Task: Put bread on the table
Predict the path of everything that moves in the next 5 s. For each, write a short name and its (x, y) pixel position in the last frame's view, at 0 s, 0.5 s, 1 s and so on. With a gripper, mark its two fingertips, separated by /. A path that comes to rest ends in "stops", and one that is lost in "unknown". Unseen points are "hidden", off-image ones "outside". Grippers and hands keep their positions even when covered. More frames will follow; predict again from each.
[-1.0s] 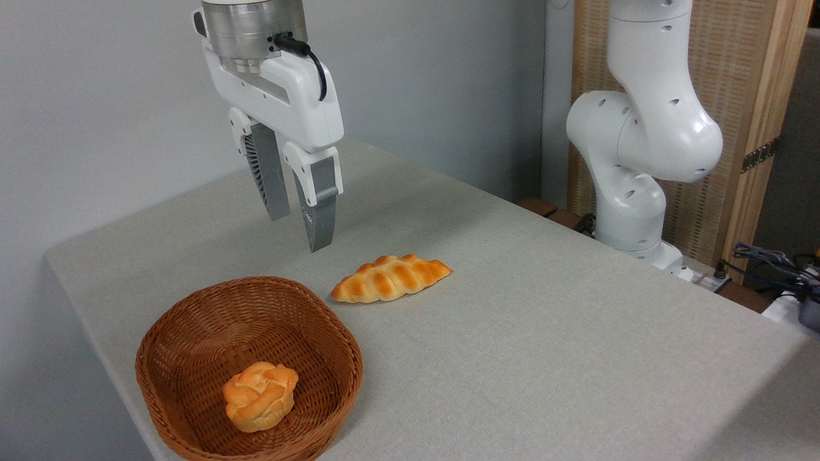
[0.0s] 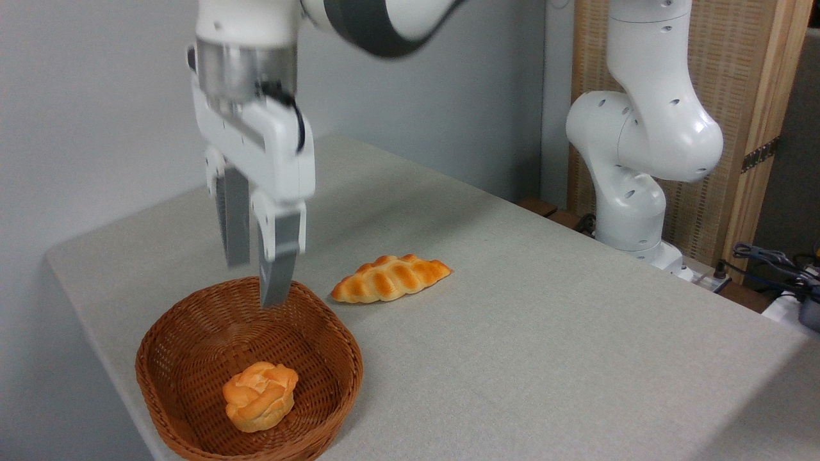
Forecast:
round knotted bread roll: (260, 396) (260, 396) (260, 396) (281, 356) (303, 316) (324, 277) (367, 296) (409, 315) (443, 330) stops
robot gripper: (238, 264)/(272, 305) (251, 351)/(281, 397) (245, 360)/(269, 405) (267, 326)/(289, 361) (290, 292)/(309, 317) (313, 259)/(329, 273) (346, 264)/(365, 284) (379, 269)/(400, 296) (383, 265)/(410, 297) (291, 229)/(332, 262) (266, 210)/(315, 237)

